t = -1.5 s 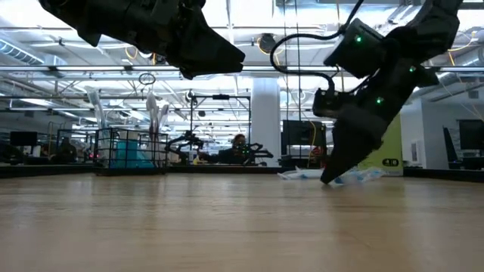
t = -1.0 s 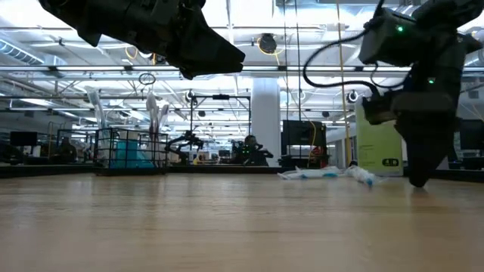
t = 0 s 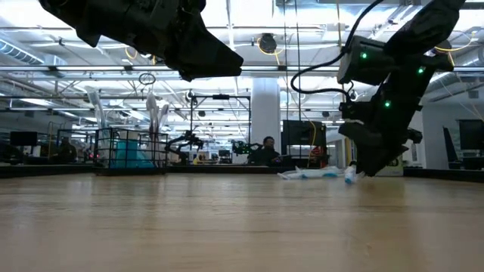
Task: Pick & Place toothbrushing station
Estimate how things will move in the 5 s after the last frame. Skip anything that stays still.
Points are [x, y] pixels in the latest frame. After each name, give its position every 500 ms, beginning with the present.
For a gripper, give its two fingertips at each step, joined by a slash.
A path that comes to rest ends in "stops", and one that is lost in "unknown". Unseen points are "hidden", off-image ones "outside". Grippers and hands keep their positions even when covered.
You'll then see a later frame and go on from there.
wrapped blue and white toothbrush: [352, 175] [347, 176] [343, 177] [342, 177] [358, 178] [318, 89] [297, 39] [292, 29] [290, 26] [291, 23] [289, 31]
robot's left gripper: [242, 71]/[243, 63] [241, 73]/[242, 65] [240, 76]/[241, 68] [240, 76]/[241, 68] [241, 74]/[242, 66] [251, 38]/[253, 29] [256, 13]/outside [280, 11]/outside [279, 13]/outside [284, 12]/outside outside
robot's right gripper: [363, 169]/[372, 167] [354, 166]/[365, 168] [347, 163]/[359, 165] [334, 177]/[344, 178] [341, 180]/[341, 180] [299, 87]/[299, 87] [287, 21]/[287, 21] [285, 8]/[285, 8] stops

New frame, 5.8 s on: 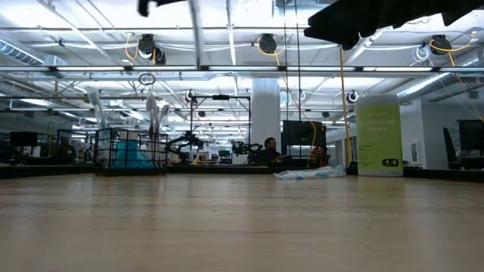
wrapped blue and white toothbrush: [195, 20] [141, 67] [108, 98] [109, 102] [109, 104] [107, 110] [104, 116] [102, 120] [105, 123] [107, 124] [109, 125]
robot's left gripper: outside [126, 39]/[126, 39] [109, 68]/[110, 68] [113, 69]/[114, 69] [113, 59]/[113, 59] [110, 73]/[110, 73] [104, 91]/[105, 91] [99, 96]/[100, 96] [102, 105]/[102, 105] [105, 114]/[105, 114] [104, 124]/[106, 124]

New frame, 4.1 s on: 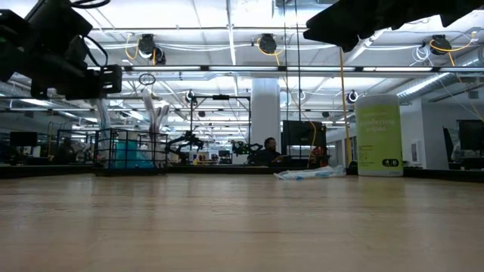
wrapped blue and white toothbrush: [105, 123] [107, 124] [109, 125] [111, 125] [113, 125] stops
wrapped blue and white toothbrush: [312, 173] [312, 173] [312, 173] [312, 173] [312, 173] [312, 173] [312, 173] [312, 173] [312, 173] [311, 173] [295, 175]
robot's left gripper: [102, 106]/[103, 106] [105, 114]/[105, 114] [105, 124]/[107, 124] [115, 111]/[124, 111] [118, 103]/[131, 102] [117, 77]/[129, 75] [115, 47]/[125, 41] [123, 16]/[129, 6] [127, 21]/[133, 13] [127, 25]/[134, 18] [127, 26]/[134, 18]
robot's right gripper: [309, 25]/[307, 35] [309, 25]/[307, 35] [309, 25]/[307, 35] [309, 25]/[307, 35] [309, 25]/[307, 35] [309, 26]/[307, 36] [311, 33]/[309, 42] [316, 92]/[325, 93] [330, 145]/[341, 146] [331, 166]/[343, 167] [303, 163]/[310, 167]

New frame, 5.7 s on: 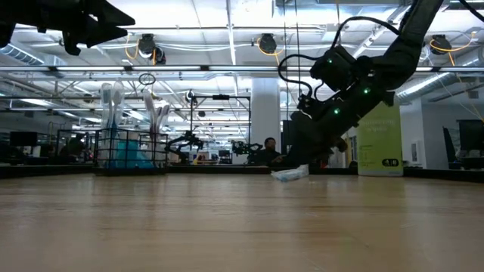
wrapped blue and white toothbrush: [292, 175] [294, 176] [295, 177] [296, 177] [302, 177] [309, 178] [320, 179] [371, 180] [383, 179] [383, 179] [368, 156]
robot's right gripper: [293, 155]/[301, 157] [291, 170]/[297, 173] [274, 139]/[276, 146] [293, 162]/[298, 160] [312, 177]/[314, 174] [290, 140]/[293, 148] [303, 156]/[303, 165] [381, 160]/[379, 168] [383, 156]/[376, 152] [401, 185]/[393, 180] [389, 188]/[388, 188]

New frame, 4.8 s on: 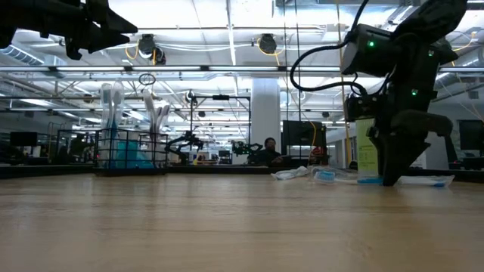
wrapped blue and white toothbrush: [383, 179] [345, 121] [307, 62] [276, 16] [275, 20] [275, 20] [275, 20] [275, 20] [275, 23] [222, 11] [133, 62]
robot's left gripper: [131, 38]/[138, 29] [138, 27]/[142, 16] [164, 28]/[165, 16] [233, 8]/outside outside outside outside outside outside outside [133, 41]/[134, 41]
robot's right gripper: [407, 193]/[404, 191] [302, 127]/[301, 128] [274, 15]/[274, 15] [274, 21]/[273, 21] [273, 24]/[273, 25] [273, 25]/[273, 25] [273, 24]/[273, 25] [273, 24]/[273, 25] [273, 26]/[273, 27] [277, 42]/[277, 50] [288, 36]/[287, 46]

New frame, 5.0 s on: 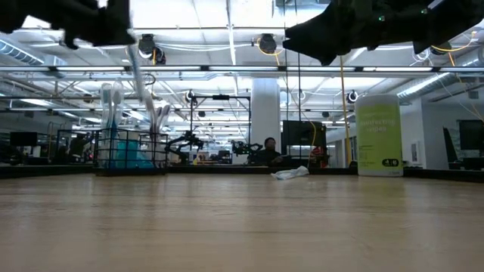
wrapped blue and white toothbrush: [135, 60] [117, 89] [109, 110] [111, 121] [114, 125] [118, 124] stops
wrapped white toothbrush: [290, 173] [290, 173] [290, 173] [290, 173] [290, 173] [290, 173] [290, 173] [290, 173] [296, 173] [310, 174] [312, 174]
robot's left gripper: [138, 39]/[138, 39] [118, 63]/[119, 62] [112, 83]/[113, 83] [116, 104]/[117, 104] [116, 115]/[124, 115] [125, 103]/[142, 100] [130, 74]/[145, 66] [144, 48]/[156, 34] [149, 55]/[162, 43] stops
robot's right gripper: [288, 35]/[287, 45] [287, 37]/[286, 47] [287, 38]/[286, 47] [287, 37]/[286, 46] [287, 38]/[286, 47] [287, 38]/[286, 47] [287, 47]/[288, 55] [289, 139]/[298, 141] [272, 170]/[280, 171] [319, 157]/[326, 155] [319, 157]/[327, 155]

